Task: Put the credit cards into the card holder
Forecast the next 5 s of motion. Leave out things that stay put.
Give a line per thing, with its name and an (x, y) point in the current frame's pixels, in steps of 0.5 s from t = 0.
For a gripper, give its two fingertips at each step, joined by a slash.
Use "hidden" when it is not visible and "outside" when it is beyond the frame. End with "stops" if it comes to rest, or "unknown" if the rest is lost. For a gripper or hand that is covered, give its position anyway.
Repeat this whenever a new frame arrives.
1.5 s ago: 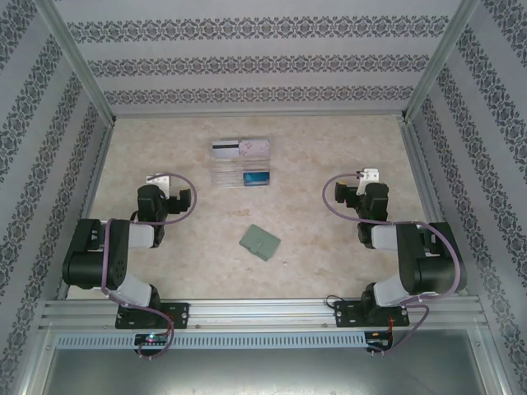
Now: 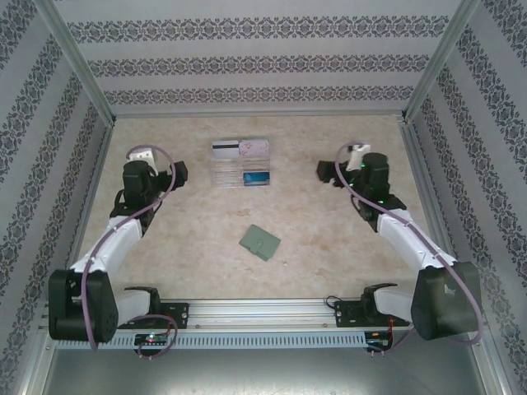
green card holder wallet: (260, 242) (260, 242) (260, 242) (260, 242) (260, 242) (265, 216) (258, 235) (262, 240) (259, 237) (256, 235) (255, 231)
robot's left gripper: (153, 171)/(181, 165) (169, 213)/(192, 203) (180, 219)/(204, 210) (182, 212)/(207, 206) (182, 212)/(207, 206) (183, 213)/(208, 206) (186, 215)/(210, 207) (199, 209)/(223, 203) (220, 213)/(242, 211) (220, 224)/(241, 223) (237, 227)/(241, 226)
robot's right gripper: (321, 162)/(344, 163) (258, 233)/(276, 231) (254, 249)/(270, 247) (253, 244)/(264, 243) (257, 244)/(257, 244) (253, 203)/(254, 203) (258, 259)/(261, 255) (280, 238)/(291, 231) (269, 234)/(280, 230) (253, 223)/(263, 220) (259, 215)/(268, 213)

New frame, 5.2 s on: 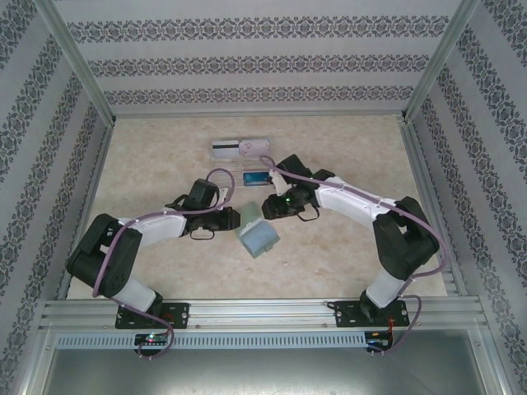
robot's left gripper: (238, 222)/(241, 222) (235, 209)/(246, 209) (228, 196)/(242, 197) (200, 182)/(215, 179) (201, 174)/(215, 170) (203, 178)/(217, 173) (204, 178)/(217, 173) (208, 174)/(217, 171) (210, 170)/(216, 169) (212, 166)/(218, 165) (214, 166)/(219, 165)
robot's right gripper: (266, 215)/(276, 213) (274, 170)/(287, 168) (260, 139)/(277, 129) (261, 141)/(277, 125) (257, 149)/(271, 132) (256, 140)/(270, 126) (255, 140)/(267, 129) (253, 145)/(266, 132) (252, 146)/(264, 134) (254, 151)/(267, 139) (258, 149)/(271, 137)

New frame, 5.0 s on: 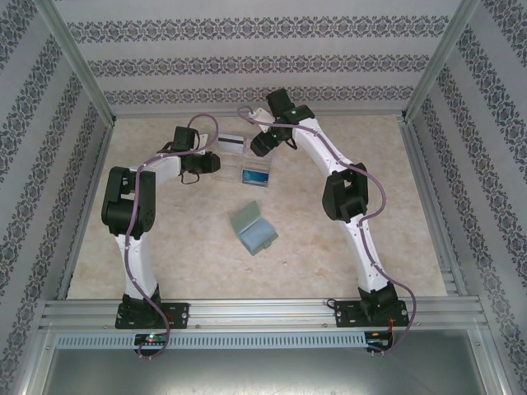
pink floral card: (259, 149) (259, 146) (259, 144) (259, 149) (256, 173) stops
robot's right gripper: (258, 149)/(271, 137) (258, 143)/(270, 133) (259, 141)/(268, 133) (260, 138)/(267, 133) (262, 136)/(266, 132) (259, 145)/(268, 139) (260, 161)/(270, 152) (256, 168)/(264, 161) (256, 169)/(263, 162) (259, 174)/(266, 166) (261, 170)/(264, 167)

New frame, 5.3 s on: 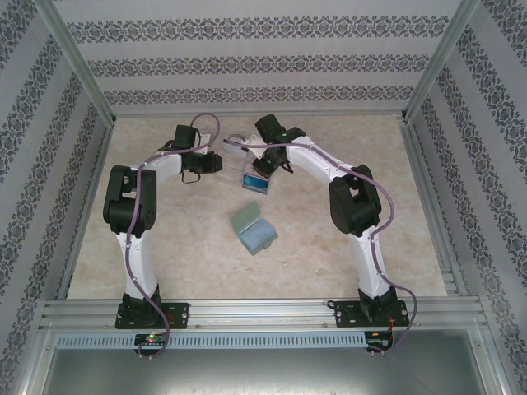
green card holder wallet: (254, 228) (254, 228) (254, 228) (254, 228) (254, 228) (254, 228) (258, 225) (283, 209) (279, 220) (276, 223) (276, 223)
pink floral card: (259, 170) (259, 170) (260, 159) (268, 158) (274, 168) (278, 177) (284, 183) (295, 190) (308, 192) (310, 198) (307, 227)
robot's left gripper: (216, 166)/(221, 166) (216, 166)/(221, 166) (216, 167)/(223, 166) (214, 167)/(227, 165) (210, 174)/(223, 173) (221, 227)/(232, 226) (233, 225)/(241, 223) (266, 193)/(269, 194) (267, 214)/(268, 214) (263, 198)/(270, 203) (241, 227)/(249, 228)
robot's right gripper: (260, 170)/(262, 168) (259, 169)/(259, 168) (261, 152)/(261, 152) (274, 153)/(274, 153) (283, 174)/(284, 174) (285, 180)/(285, 180) (291, 180)/(292, 180) (300, 191)/(301, 191) (317, 190)/(318, 190) (315, 196)/(315, 196) (309, 229)/(310, 229)

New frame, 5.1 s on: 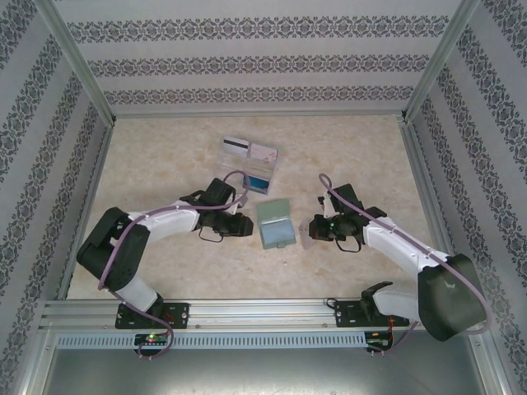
pink floral card: (306, 234) (296, 226) (285, 218) (283, 211) (278, 210) (276, 211) (276, 213) (274, 216) (272, 219) stops
robot's left gripper: (244, 232)/(252, 232) (265, 208)/(272, 208) (261, 199)/(268, 199) (246, 217)/(253, 216) (244, 222)/(252, 221) stops
robot's right gripper: (310, 232)/(311, 232) (294, 240)/(295, 240) (291, 222)/(291, 223) (290, 209)/(290, 209) (284, 208)/(284, 208) (281, 211)/(282, 211) (281, 208)/(281, 208) (280, 212)/(280, 212) (277, 216)/(278, 217) (275, 226)/(276, 226) (279, 220)/(279, 220)

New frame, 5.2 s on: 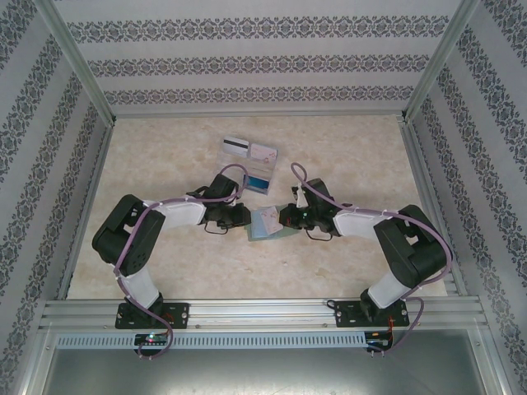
pink floral card: (271, 221) (269, 221) (271, 224) (270, 225) (267, 224) (263, 224) (261, 226) stops
robot's left gripper: (245, 223)/(249, 222) (244, 222)/(249, 221) (244, 222)/(248, 221) (243, 223)/(247, 222) (243, 223)/(247, 222) (243, 223)/(247, 222) (242, 224)/(245, 223) (241, 224)/(245, 223) (241, 224)/(245, 223) (248, 210)/(251, 209) (245, 218)/(254, 214)
robot's right gripper: (279, 219)/(280, 219) (277, 221)/(277, 221) (279, 223)/(280, 224) (282, 222)/(283, 222) (279, 221)/(279, 221) (267, 225)/(267, 225) (270, 224)/(278, 225) (270, 225)/(274, 225) (269, 229)/(270, 229) stops

